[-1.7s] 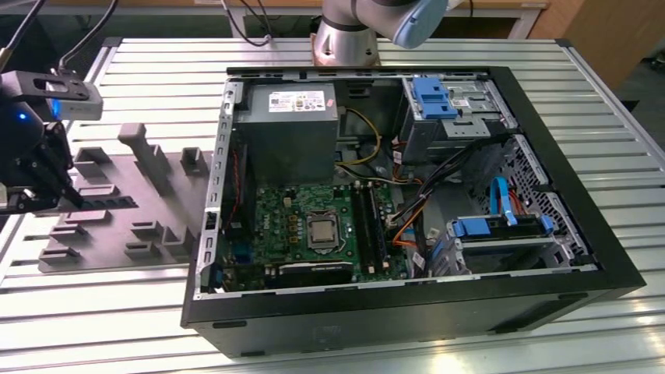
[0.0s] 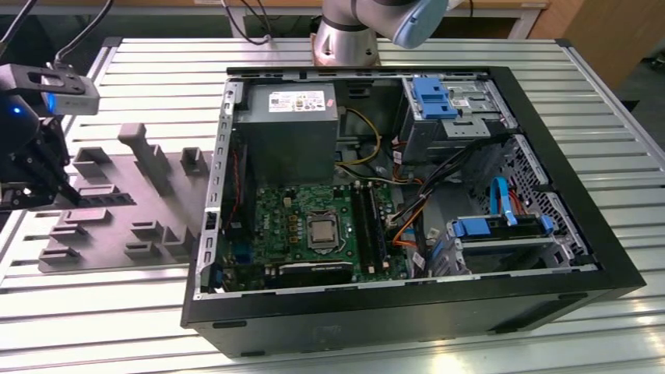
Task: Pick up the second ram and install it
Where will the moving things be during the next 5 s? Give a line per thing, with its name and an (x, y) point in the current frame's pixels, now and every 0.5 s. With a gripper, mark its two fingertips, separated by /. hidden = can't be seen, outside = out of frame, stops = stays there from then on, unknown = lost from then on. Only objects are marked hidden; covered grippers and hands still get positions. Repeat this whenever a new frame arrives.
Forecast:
RAM stick: (79, 203) (76, 200) (73, 197) (70, 195) (68, 193) (66, 192) (65, 191) (64, 190) (62, 188) stops
gripper: (73, 204)/(72, 206) (66, 198)/(65, 200) (65, 197)/(64, 199) (64, 196)/(62, 198) (62, 195)/(61, 197) (61, 194)/(60, 196) (60, 193)/(59, 195) (58, 191)/(57, 194) stops

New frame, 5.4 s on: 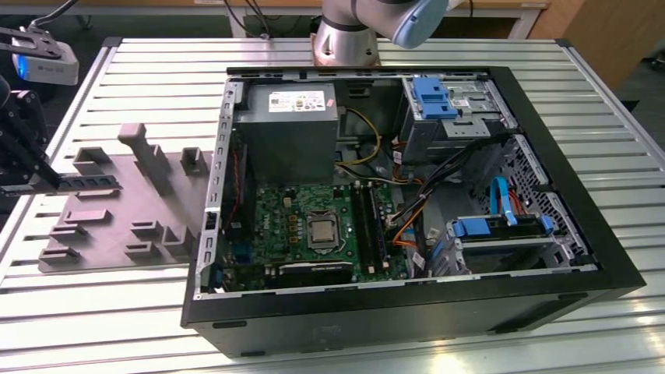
RAM stick: (58, 185) (57, 184) (55, 183) (54, 182) (53, 181) (52, 179) (50, 178) (49, 177) (47, 175) stops
gripper: (53, 187)/(52, 190) (52, 186)/(51, 189) (51, 185)/(50, 188) (49, 184)/(48, 186) (48, 183)/(47, 185) (47, 181)/(45, 184) (45, 180)/(44, 183) (44, 179)/(42, 182) (42, 178)/(41, 180) stops

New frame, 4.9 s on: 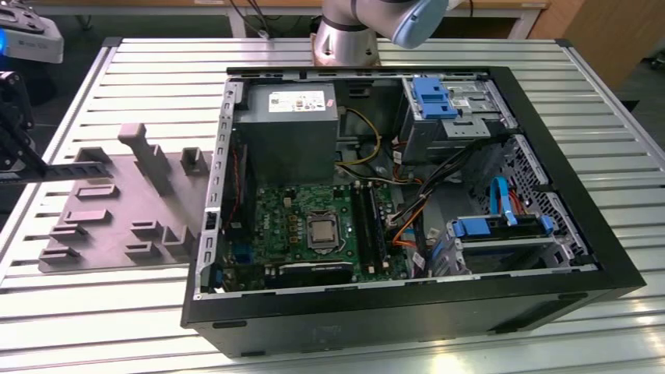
RAM stick: (45, 172) (43, 171) (41, 170) (40, 168) (38, 167) (37, 166) (35, 164) (34, 163) (32, 161) stops
gripper: (40, 175)/(38, 178) (38, 174)/(37, 177) (37, 173)/(35, 176) (35, 172)/(34, 174) (33, 170)/(32, 173) (32, 169)/(30, 172) (30, 168)/(29, 170) (29, 166)/(27, 169) (27, 165)/(25, 168) stops

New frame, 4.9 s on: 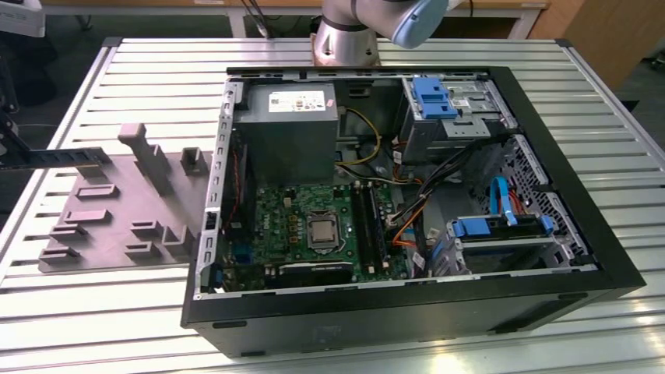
RAM stick: (30, 159) (29, 158) (28, 157) (29, 157) (28, 156) (26, 154) (24, 153) (21, 150) (18, 147) (15, 143) (12, 140)
gripper: (24, 162)/(22, 165) (22, 161)/(21, 164) (24, 160)/(23, 163) (25, 160)/(23, 163) (24, 160)/(23, 163) (23, 158)/(21, 161) (21, 157)/(20, 160) (18, 154)/(16, 157) (14, 150)/(12, 153) (11, 147)/(9, 150) (6, 143)/(4, 145)

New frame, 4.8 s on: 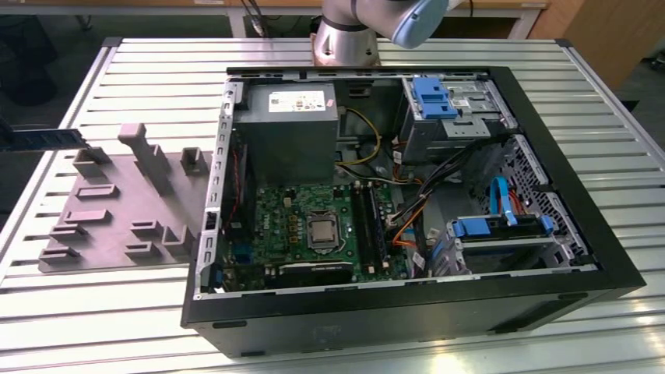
RAM stick: (12, 140) (12, 139) (12, 138) (15, 138) (17, 138) (19, 138) (21, 138) (22, 138) stops
gripper: (7, 144)/(5, 147) (5, 142)/(4, 145) (6, 142)/(4, 145) (9, 142)/(7, 145) (11, 142)/(9, 145) (13, 142)/(12, 145) (15, 142)/(13, 145) (17, 142)/(15, 144) stops

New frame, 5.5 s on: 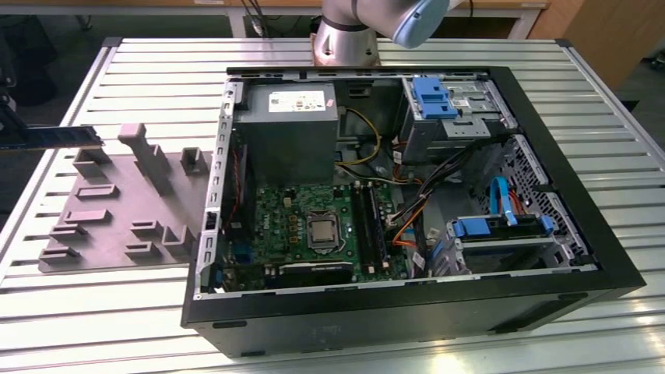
RAM stick: (28, 138) (29, 138) (31, 138) (32, 138) (33, 138) (35, 138) (36, 138) (38, 137) stops
gripper: (22, 141)/(20, 144) (23, 141)/(21, 144) (24, 141)/(22, 144) (25, 141)/(23, 144) (27, 141)/(25, 144) (29, 141)/(27, 144) (31, 141)/(29, 144) (32, 141)/(30, 144) stops

